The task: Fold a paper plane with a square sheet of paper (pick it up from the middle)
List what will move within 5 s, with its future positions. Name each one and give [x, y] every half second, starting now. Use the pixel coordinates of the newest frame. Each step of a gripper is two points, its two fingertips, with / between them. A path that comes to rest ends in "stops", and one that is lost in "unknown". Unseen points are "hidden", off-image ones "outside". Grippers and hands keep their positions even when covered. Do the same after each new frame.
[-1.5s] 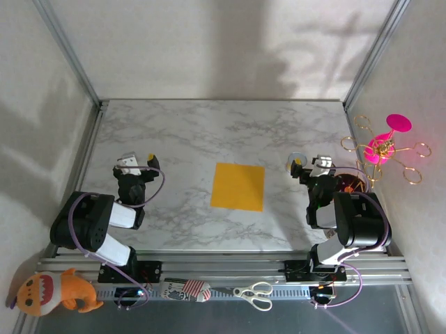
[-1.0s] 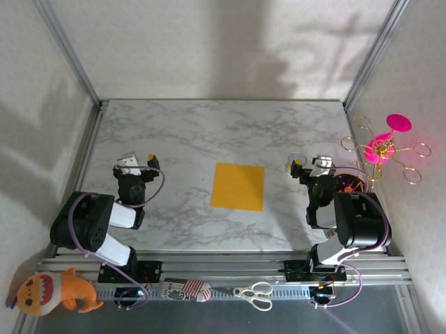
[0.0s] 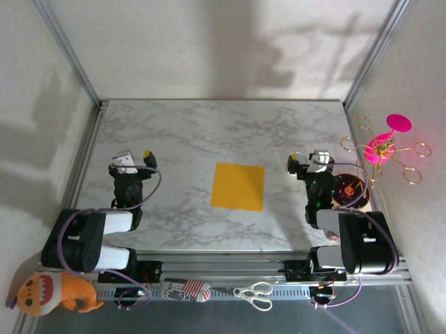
orange square sheet of paper: [238, 186] [238, 186] [238, 186] [236, 185] [217, 177] [214, 176] [214, 176] [214, 176] [213, 175] [213, 175] [220, 164]
robot's left gripper: [121, 158]/[145, 151] [120, 141]/[140, 128] [130, 144]/[147, 131] [139, 149]/[156, 136] [144, 151]/[161, 137] [181, 162]/[202, 157] [203, 168]/[225, 170] [206, 170]/[226, 173] [206, 171]/[225, 174] [207, 170]/[223, 173] [214, 164]/[221, 164]
robot's right gripper: [296, 154]/[321, 155] [278, 135]/[301, 139] [240, 162]/[259, 172] [230, 169]/[250, 179] [211, 156]/[228, 169] [226, 139]/[243, 152] [253, 137]/[272, 148] [254, 137]/[273, 148] [253, 138]/[273, 149] [258, 137]/[277, 149] [260, 136]/[279, 148]

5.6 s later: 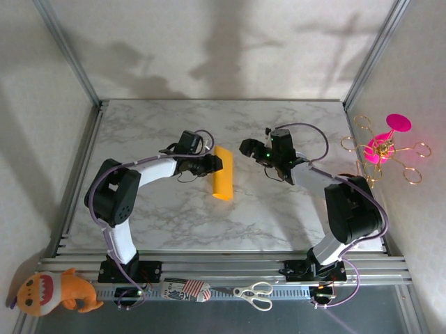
orange square sheet of paper: [223, 174] [218, 177] stops
robot's left gripper: [217, 170]/[222, 167] [210, 175]/[215, 173] [210, 176]/[214, 174] [199, 174]/[211, 171] [202, 180]/[216, 176] [202, 181]/[211, 179] stops
robot's right gripper: [242, 146]/[254, 153] [229, 163]/[232, 165] [223, 172]/[224, 173] [224, 175]/[225, 175] [223, 174]/[225, 175] [225, 164]/[231, 167] [238, 159]/[245, 163] [239, 159]/[245, 163] [238, 161]/[244, 165] [231, 164]/[234, 166] [224, 169]/[226, 170]

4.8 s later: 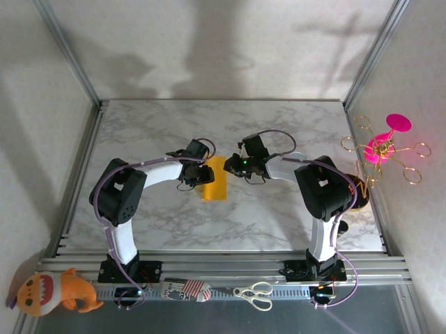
robot's left gripper: [201, 182]/[210, 180] [201, 182]/[210, 180] [201, 183]/[210, 181] [201, 183]/[210, 181] [200, 178]/[211, 176] [212, 168]/[216, 167] [215, 175]/[217, 174] [211, 177]/[212, 176] [199, 173]/[200, 172] [208, 181]/[210, 180] [197, 184]/[198, 183]

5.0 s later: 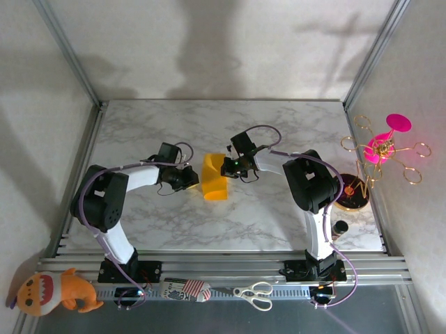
robot's left gripper: [197, 184]/[199, 183] [213, 185]/[214, 184] [197, 194]/[198, 194] [210, 187]/[211, 186] [203, 198]/[204, 198] [205, 177]/[206, 177] [213, 172]/[214, 172] [200, 169]/[201, 168] [206, 163]/[207, 162] [203, 162]/[204, 162] [203, 155]/[204, 155]

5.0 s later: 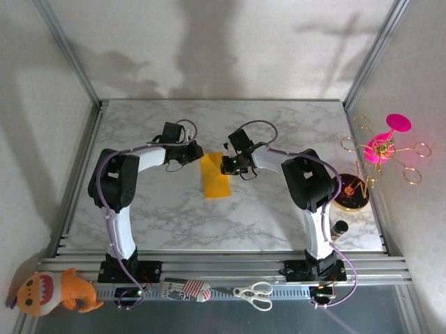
robot's left gripper: [203, 155]/[204, 155] [208, 160]/[208, 159] [192, 154]/[193, 153] [205, 162]/[206, 162] [203, 163]/[204, 162] [204, 163]/[204, 162] [203, 162]/[204, 162] [205, 158]/[207, 158] [202, 154]/[207, 151] [209, 166]/[214, 163] [212, 173]/[215, 171]
robot's right gripper: [225, 175]/[226, 175] [226, 175]/[226, 175] [225, 171]/[225, 171] [225, 168]/[226, 168] [211, 172]/[212, 172] [205, 183]/[205, 183] [212, 193]/[213, 193] [220, 179]/[222, 179] [224, 177]/[226, 177] [221, 172]/[229, 175] [229, 179]/[238, 184]

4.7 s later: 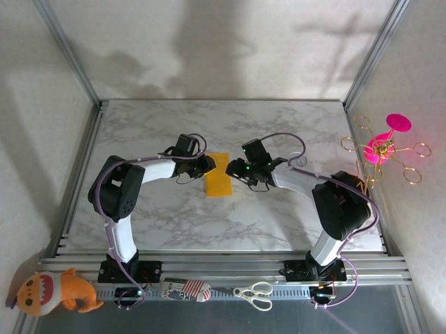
robot's right gripper: [228, 172]/[237, 177] [228, 182]/[237, 186] [227, 187]/[235, 190] [225, 186]/[230, 189] [230, 188]/[230, 188] [235, 190]/[236, 190] [229, 186]/[229, 187] [219, 181]/[220, 181] [218, 182]/[219, 182] [217, 180]/[218, 180] [216, 178]/[217, 178]

